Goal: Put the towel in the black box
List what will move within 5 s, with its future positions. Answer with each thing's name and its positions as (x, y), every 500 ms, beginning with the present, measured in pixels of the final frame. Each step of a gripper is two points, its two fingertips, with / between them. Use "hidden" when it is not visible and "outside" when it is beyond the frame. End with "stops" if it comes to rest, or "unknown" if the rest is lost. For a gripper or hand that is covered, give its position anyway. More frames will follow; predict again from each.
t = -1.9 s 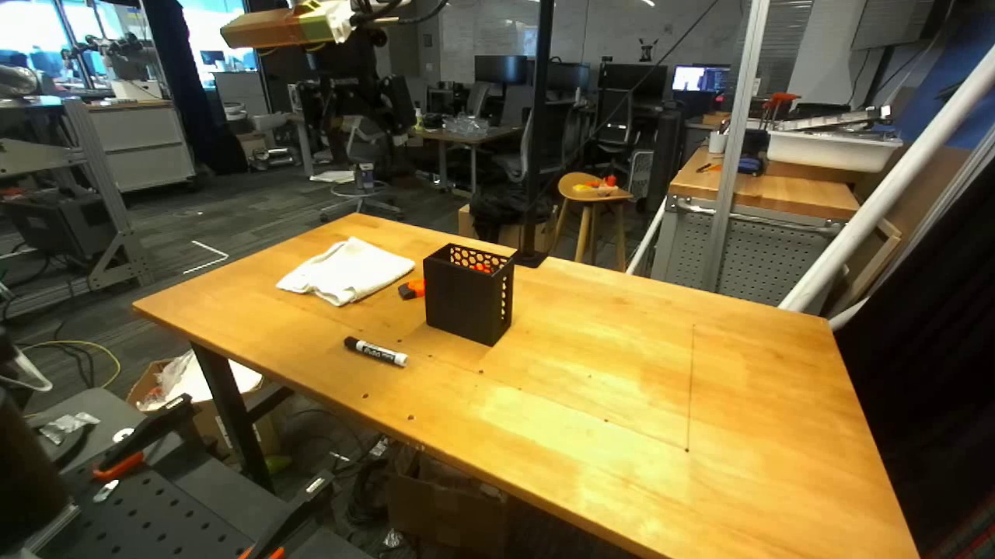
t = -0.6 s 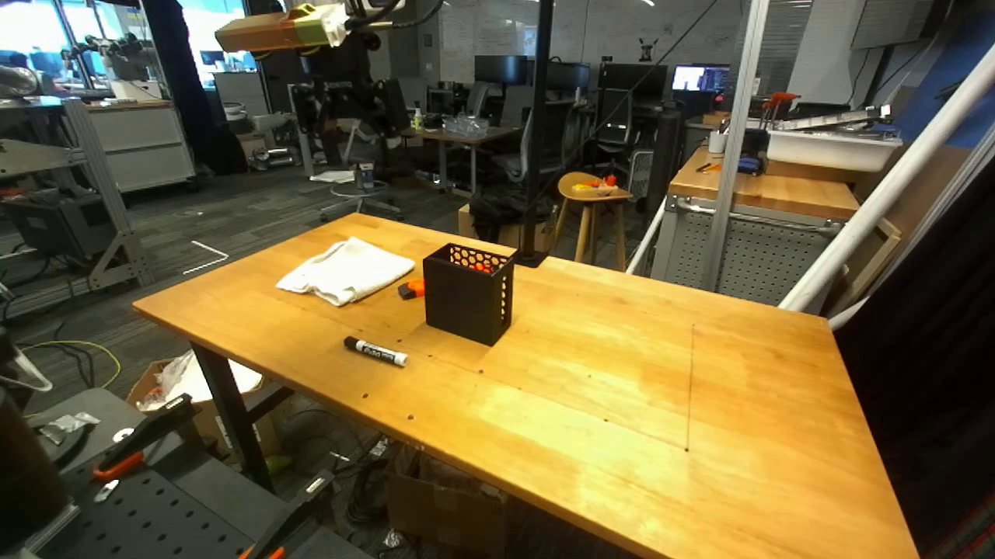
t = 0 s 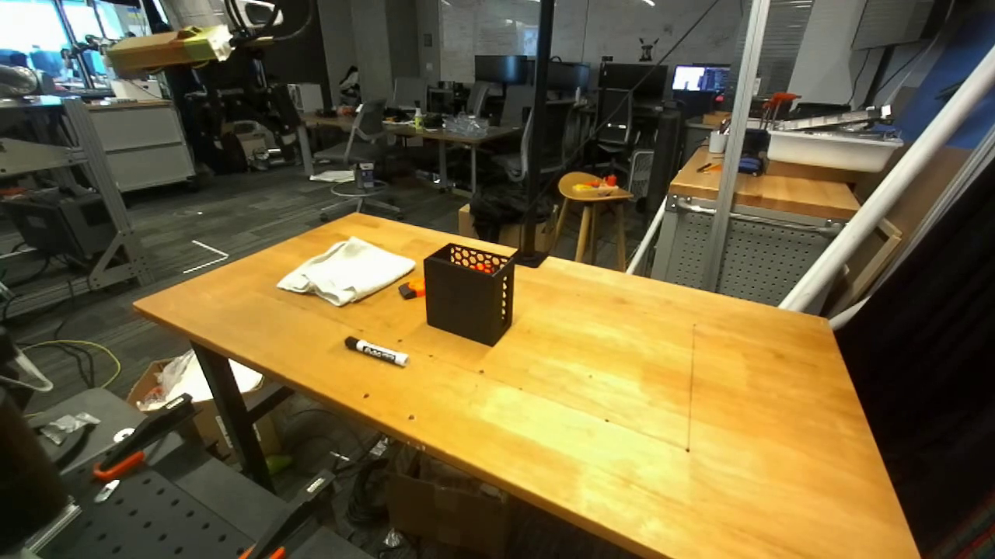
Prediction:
white towel: (345, 272) (345, 272) (345, 272) (345, 272) (345, 272) (341, 276) (326, 278) (311, 252) (323, 207) (375, 201) (431, 217)
gripper: (291, 159)/(241, 163) (286, 153)/(239, 161) (331, 170)/(290, 179) (360, 212)/(321, 221) (364, 249)/(324, 257) (363, 273)/(325, 281) (334, 281)/(318, 284) (307, 239)/(303, 239) (328, 187)/(324, 188) (389, 167)/(384, 168) (447, 197)/(443, 198)

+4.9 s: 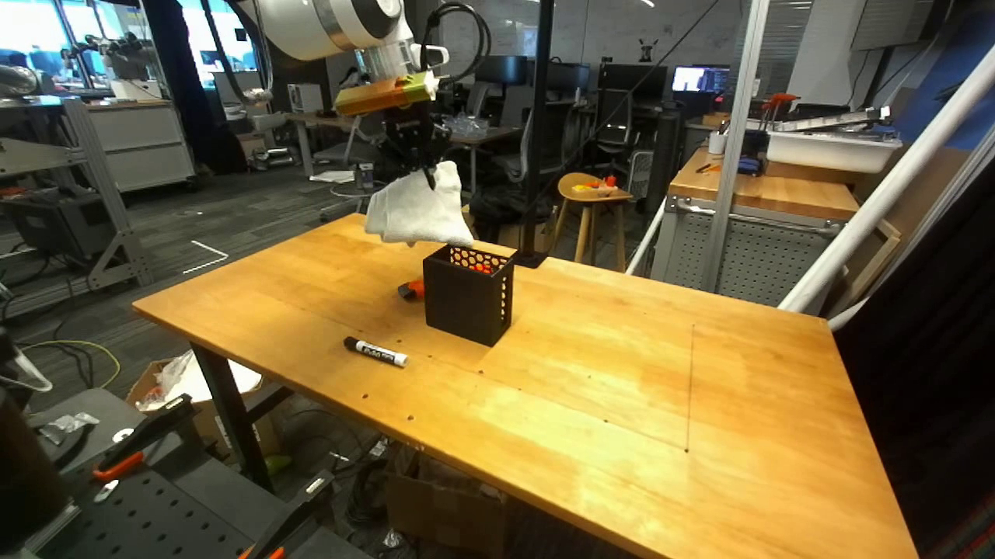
white towel: (420, 210) (464, 237) (468, 259) (464, 268) (450, 264) (434, 261) (435, 256) (435, 253) (435, 255) stops
black perforated box: (468, 293) (468, 293) (468, 293) (466, 293) (455, 291) (437, 287) stops
gripper: (433, 187)/(428, 188) (479, 215)/(474, 216) (471, 245)/(466, 245) (464, 272)/(459, 272) (447, 276)/(442, 276) (432, 276)/(427, 275) (450, 250)/(427, 250) (462, 215)/(427, 219) (458, 221)/(452, 222) (450, 242)/(450, 242) (438, 265)/(438, 265)

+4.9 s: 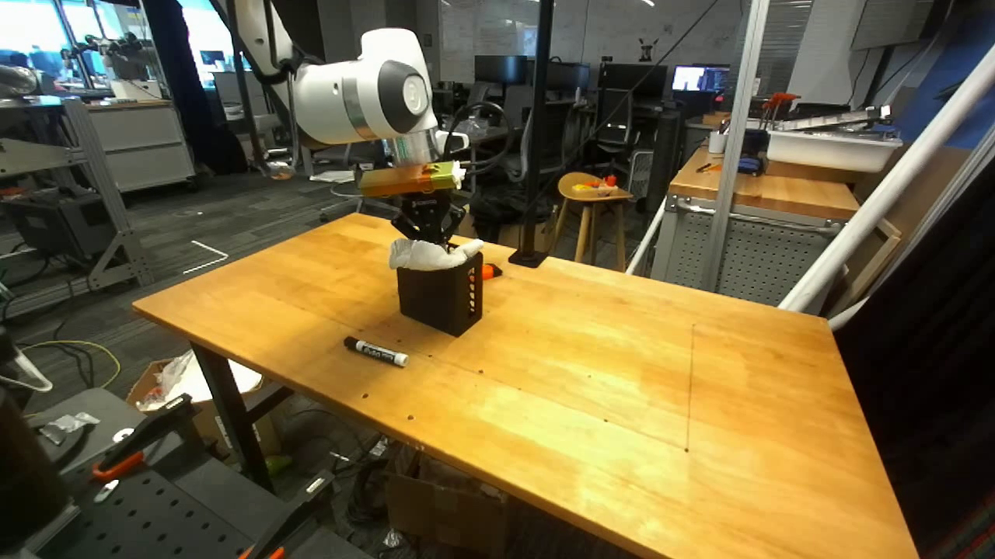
white towel: (434, 261) (416, 264) stops
black perforated box: (440, 286) (419, 284) stops
gripper: (439, 262)/(439, 263) (422, 288)/(422, 288) (410, 289)/(410, 289) (416, 274)/(416, 274) (438, 236)/(438, 237) (447, 231)/(447, 231) (428, 242)/(428, 242) (409, 247)/(408, 247) (401, 248)/(400, 248) (407, 246)/(407, 246) (411, 249)/(411, 249)

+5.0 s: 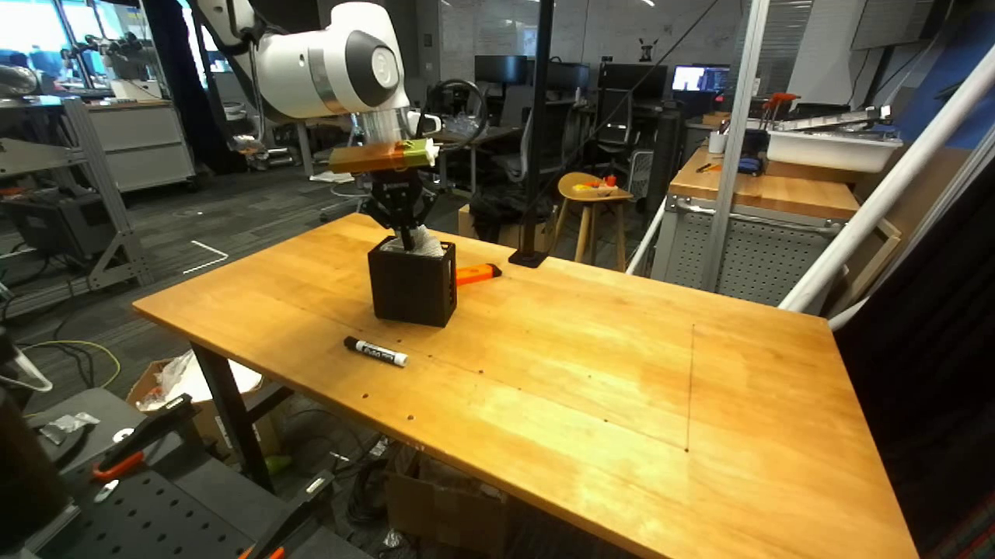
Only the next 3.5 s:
white towel: (414, 264) (413, 271) (400, 279) stops
gripper: (411, 249)/(411, 249) (409, 264)/(408, 264) (398, 283)/(397, 283) (392, 287)/(391, 287) (397, 280)/(397, 280) (405, 264)/(405, 264) (416, 237)/(416, 237) (430, 206)/(422, 206)

